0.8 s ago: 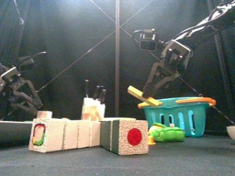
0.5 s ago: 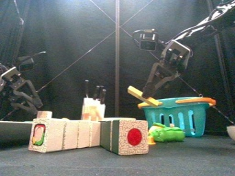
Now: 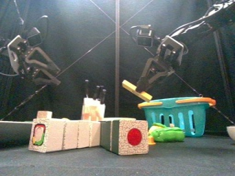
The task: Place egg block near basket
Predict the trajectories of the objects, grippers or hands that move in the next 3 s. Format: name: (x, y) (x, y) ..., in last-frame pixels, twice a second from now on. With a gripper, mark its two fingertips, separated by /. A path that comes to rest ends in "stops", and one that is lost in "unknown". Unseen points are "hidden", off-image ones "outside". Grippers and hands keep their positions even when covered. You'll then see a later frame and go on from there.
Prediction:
yellow egg block: (137, 91) (126, 89) (148, 102) (170, 112) (189, 122) (197, 127) (196, 127)
left gripper: (59, 72)/(59, 83) (77, 55)/(77, 70) (84, 69)/(83, 83) (84, 70)/(83, 84) (84, 70)/(83, 84) stops
right gripper: (138, 91)/(141, 89) (127, 89)/(130, 87) (150, 103)/(150, 99) (171, 113)/(171, 110) (189, 123)/(190, 120) (196, 128)/(198, 125) (196, 128)/(197, 125)

